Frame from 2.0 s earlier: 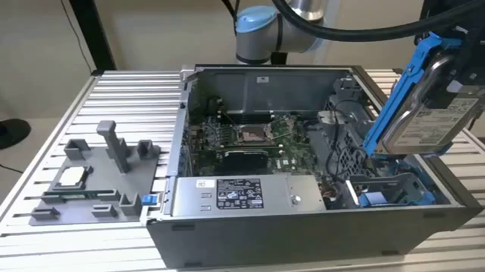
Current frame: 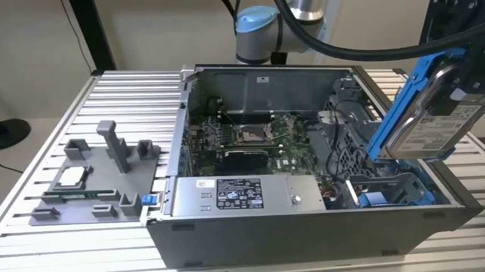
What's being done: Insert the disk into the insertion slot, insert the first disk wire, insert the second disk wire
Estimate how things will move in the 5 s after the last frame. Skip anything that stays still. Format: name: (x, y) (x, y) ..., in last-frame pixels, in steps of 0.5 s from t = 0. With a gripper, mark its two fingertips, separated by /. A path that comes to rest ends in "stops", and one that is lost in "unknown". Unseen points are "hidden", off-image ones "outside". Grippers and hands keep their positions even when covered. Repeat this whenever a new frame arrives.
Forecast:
hard disk in blue caddy: (433, 107) (430, 113) (427, 118) (425, 123) (422, 130) (418, 135) (415, 140) (413, 145) (410, 148) (408, 152) (405, 156)
gripper: (426, 105)/(426, 105) (423, 110)/(423, 110) (419, 116)/(419, 116) (416, 122)/(416, 122) (414, 128)/(414, 128) (411, 134)/(411, 134) (409, 139)/(409, 139) (406, 143)/(406, 143) (403, 146)/(403, 146) (399, 150)/(399, 150) (396, 154)/(396, 154)

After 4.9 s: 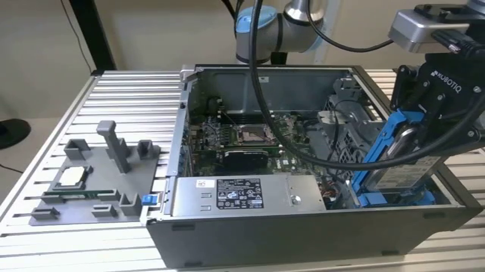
hard disk in blue caddy: (405, 156) (403, 159) (401, 163) (400, 164) (389, 185) (380, 200) stops
gripper: (396, 153)/(396, 153) (394, 157)/(394, 157) (391, 160)/(391, 160) (391, 161)/(391, 161) (381, 134)/(413, 181) (381, 134)/(413, 181) (381, 134)/(413, 181) (383, 134)/(415, 180) (386, 134)/(418, 180) (390, 134)/(423, 180) (393, 133)/(427, 179)

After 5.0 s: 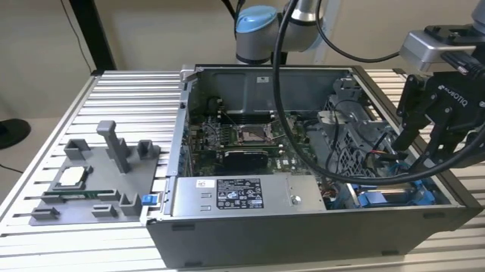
gripper: (393, 133)/(427, 179) (394, 133)/(427, 179) (392, 131)/(424, 176) (389, 127)/(420, 171) (387, 125)/(418, 168) (387, 125)/(416, 167) (387, 125)/(413, 167) (387, 126)/(410, 168) (387, 127)/(408, 169) stops

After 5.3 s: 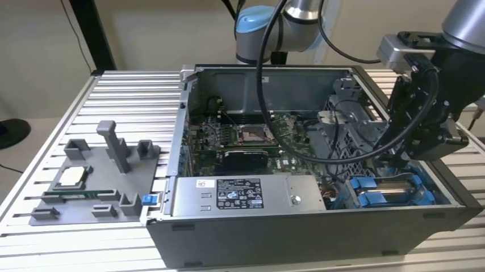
gripper: (384, 130)/(403, 171) (382, 132)/(402, 172) (381, 133)/(401, 174) (381, 133)/(400, 174) (385, 154)/(388, 160) stops

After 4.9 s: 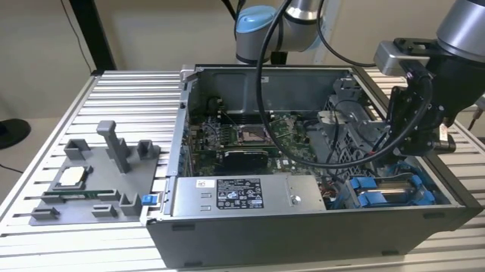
multicolored disk wire with black connector: (382, 156) (383, 157) (384, 157) (385, 158) (387, 159) (388, 160) (389, 161) (390, 161) stops
gripper: (385, 157)/(385, 157) (386, 157)/(386, 157) (388, 158)/(388, 158) (391, 160)/(391, 160) (393, 161)/(393, 161) (396, 163)/(396, 163) (398, 165)/(398, 165) (400, 168)/(400, 168) stops

